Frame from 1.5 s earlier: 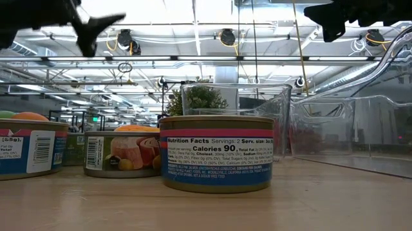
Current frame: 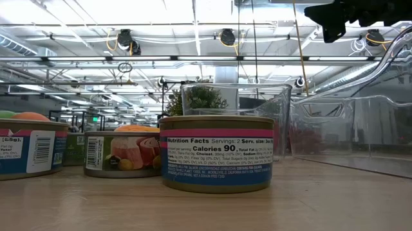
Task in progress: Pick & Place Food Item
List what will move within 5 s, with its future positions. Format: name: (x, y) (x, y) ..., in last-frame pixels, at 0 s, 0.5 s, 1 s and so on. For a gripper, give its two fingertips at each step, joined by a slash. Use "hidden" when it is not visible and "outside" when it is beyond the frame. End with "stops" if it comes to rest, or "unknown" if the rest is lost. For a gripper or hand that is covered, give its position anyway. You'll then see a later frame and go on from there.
red water bottle: hidden hidden hidden hidden hidden hidden hidden hidden hidden (15, 57) (78, 35)
robot's left gripper: outside outside outside outside outside outside outside outside outside outside (44, 14)/outside

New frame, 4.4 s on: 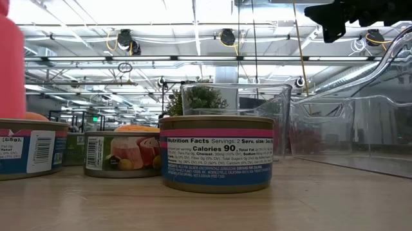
red water bottle: (3, 61) (66, 40) (122, 22) (151, 21) (178, 18) (186, 12) (175, 8) (205, 8) (278, 7) (329, 32) (330, 64)
blue and pink salmon can: (19, 149) (25, 150) (30, 151) stops
robot's left gripper: outside (23, 19)/outside outside (150, 7)/outside outside outside outside outside outside outside (159, 10)/outside
robot's right gripper: outside/(306, 11) outside/(302, 9) outside/(290, 11) outside/(239, 13) outside/(207, 19) outside/(196, 19) outside/(193, 8) (201, 2)/(200, 13) outside (334, 14)/(326, 24) (329, 58)/(326, 65)

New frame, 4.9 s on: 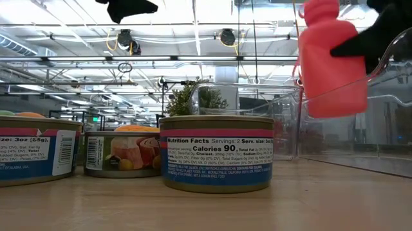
red water bottle: (330, 59) (329, 83) (330, 82) (339, 101) (343, 109) (345, 109) (346, 106) (346, 102) (342, 100) (337, 100) (335, 99)
robot's left gripper: (159, 7)/outside (159, 13)/outside stops
robot's right gripper: (330, 51)/(326, 57) (329, 72)/(326, 77) (333, 72)/(326, 79) (333, 71)/(326, 80) (331, 56)/(322, 66) (309, 14)/(299, 28) (294, 70)/(287, 71) (291, 73)/(288, 75) (298, 47)/(295, 52) (300, 42)/(300, 51) (312, 48)/(309, 56)

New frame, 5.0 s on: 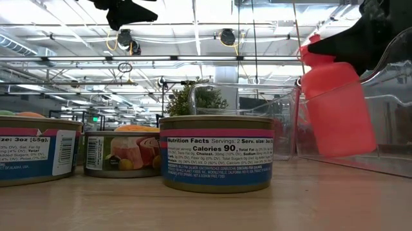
robot's left gripper: (159, 15)/outside (159, 15)/outside (159, 15)/outside (159, 15)/outside (159, 17)/outside (152, 47)/(149, 21) outside outside outside outside outside
robot's right gripper: (312, 48)/(309, 56) (307, 47)/(303, 56) (309, 45)/(303, 56) (320, 17)/(310, 32) outside outside outside outside outside outside outside

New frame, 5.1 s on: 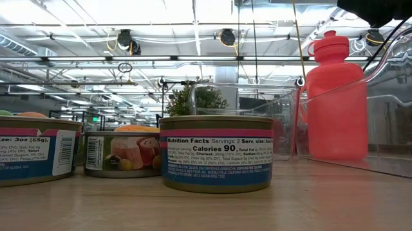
green water bottle: hidden hidden (36, 37) (148, 7) (220, 0) (238, 2) (239, 7) (238, 12) (276, 18) (338, 25) (400, 32)
robot's right gripper: outside outside outside outside/(337, 3) outside outside (249, 2)/(237, 21) (245, 20)/(238, 30) outside outside outside/(408, 14)

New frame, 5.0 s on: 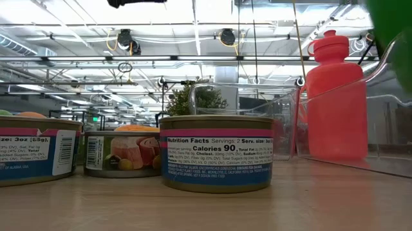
red water bottle: (336, 100) (336, 100) (336, 100) (336, 100) (336, 100) (336, 100) (331, 100) (327, 101) (327, 100) (326, 100) (334, 102)
green water bottle: (400, 32) (407, 22) (391, 55) (386, 64) (383, 89) (377, 94) (377, 94) (378, 93) (379, 92) (380, 90) (384, 88)
robot's right gripper: outside/(408, 14) outside outside/(384, 42) outside/(376, 50) outside/(371, 25) outside/(329, 14) (324, 55)/(307, 63) (329, 58)/(313, 66) (333, 63)/(313, 71) (328, 66)/(308, 72) (351, 72)/(326, 79)

